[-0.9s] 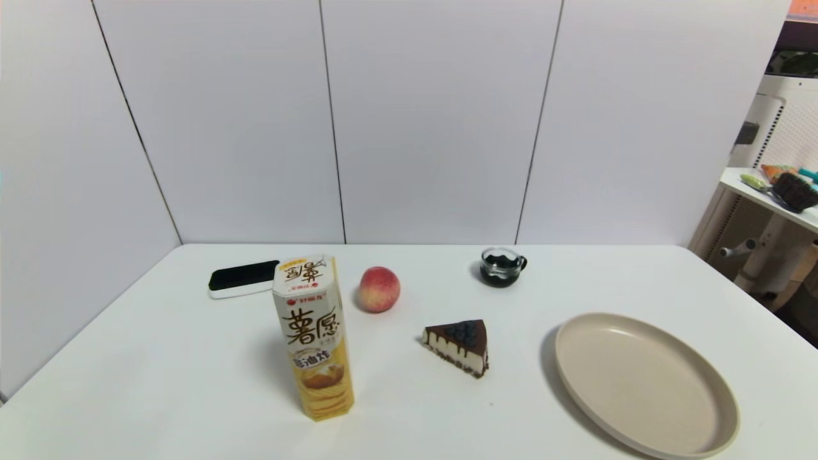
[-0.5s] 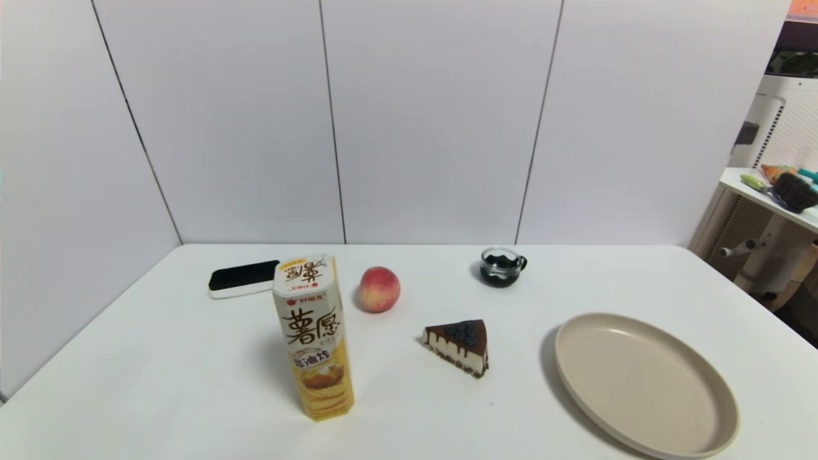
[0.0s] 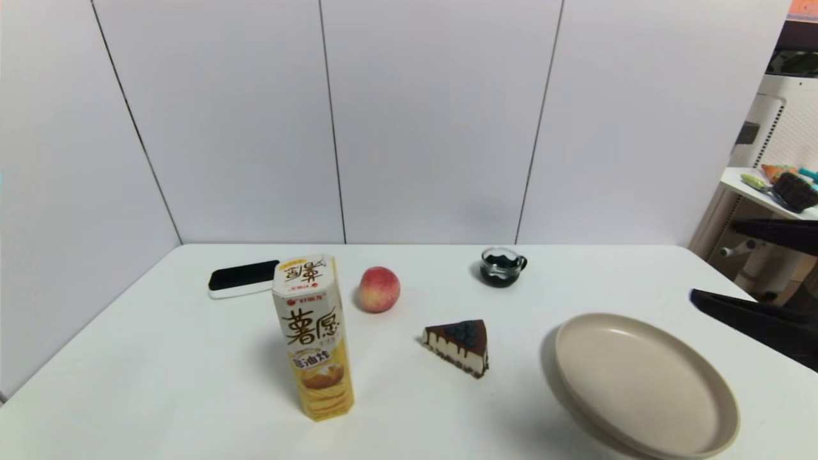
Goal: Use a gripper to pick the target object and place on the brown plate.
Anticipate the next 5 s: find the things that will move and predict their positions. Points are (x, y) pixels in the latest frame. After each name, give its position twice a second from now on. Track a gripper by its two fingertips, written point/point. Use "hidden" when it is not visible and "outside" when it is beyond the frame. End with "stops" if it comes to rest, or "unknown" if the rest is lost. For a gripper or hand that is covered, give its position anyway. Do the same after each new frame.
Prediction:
yellow and white chip box: (314, 336) (314, 336) (314, 336) (314, 336) (314, 336) (314, 336) (326, 322) (385, 289) (545, 264) (657, 274) (663, 299)
black robot gripper: (690, 295)/(731, 226) (470, 313)/(492, 243) (385, 341)/(413, 272) (310, 370)/(344, 301) (279, 360)/(316, 293) (277, 350)/(311, 290) (298, 323)/(323, 283) (364, 280)/(380, 254) (524, 249)/(537, 228) (635, 254)/(648, 235) (643, 281)/(659, 260)

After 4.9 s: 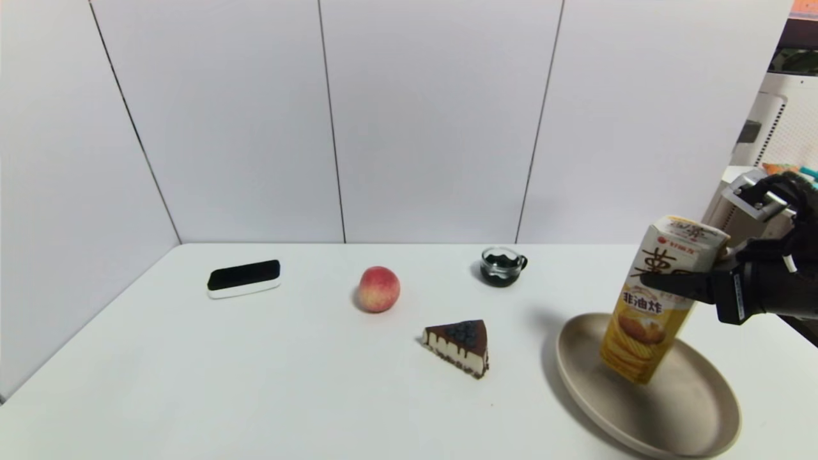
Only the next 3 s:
black robot gripper: (640, 277)/(653, 256) (650, 293)/(675, 271) (659, 308)/(697, 285) (732, 380)/(801, 354) outside outside outside

